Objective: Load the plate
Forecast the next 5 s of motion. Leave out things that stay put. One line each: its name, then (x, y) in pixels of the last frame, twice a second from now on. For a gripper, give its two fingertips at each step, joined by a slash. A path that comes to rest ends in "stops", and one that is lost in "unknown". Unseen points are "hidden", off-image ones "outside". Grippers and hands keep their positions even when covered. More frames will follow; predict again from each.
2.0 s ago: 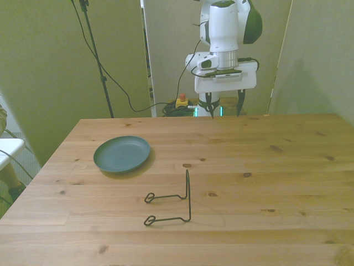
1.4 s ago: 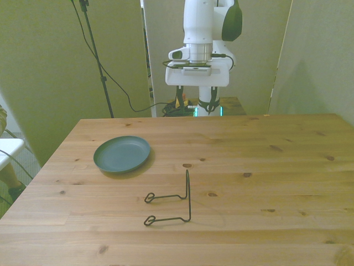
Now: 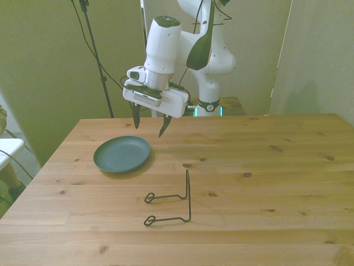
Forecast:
robot gripper: (137, 129)/(159, 137) (136, 138)/(158, 147) (139, 146)/(161, 156) (140, 149)/(163, 159) (137, 150)/(160, 161) (135, 151)/(157, 162) (133, 151)/(154, 163) (133, 154)/(148, 161) (138, 157)/(144, 160) (138, 156)/(142, 159) (141, 149)/(144, 150)

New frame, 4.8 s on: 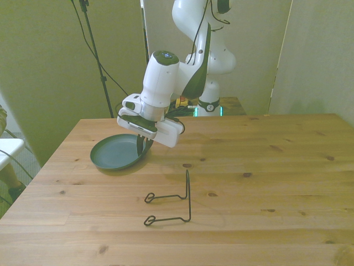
teal plate: (118, 152) (122, 144) (127, 137) (136, 135) (141, 136) (147, 140) (159, 142) (166, 144) (172, 150) (174, 156) (174, 161)
robot gripper: (139, 156)/(142, 158) (143, 141)/(146, 143) (149, 125)/(152, 126) (157, 116)/(160, 117) (162, 112)/(165, 113) (165, 113)/(168, 113) (171, 112)/(174, 112) (173, 112)/(176, 110) (174, 116)/(177, 114) (175, 121)/(178, 118) (175, 126)/(178, 123)

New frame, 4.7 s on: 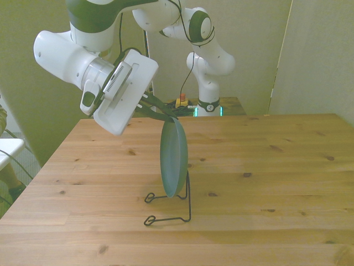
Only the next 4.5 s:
teal plate: (174, 157) (175, 164) (176, 172) (177, 179) (179, 184) (178, 186) (178, 187) (175, 189) (173, 190) (171, 191)
robot gripper: (175, 122)/(178, 119) (175, 128)/(178, 126) (176, 135)/(179, 132) (176, 141)/(180, 139) (178, 146)/(182, 144) (178, 148)/(182, 146) (176, 147)/(181, 144) (169, 142)/(179, 132) (161, 137)/(176, 120) (157, 134)/(174, 113)

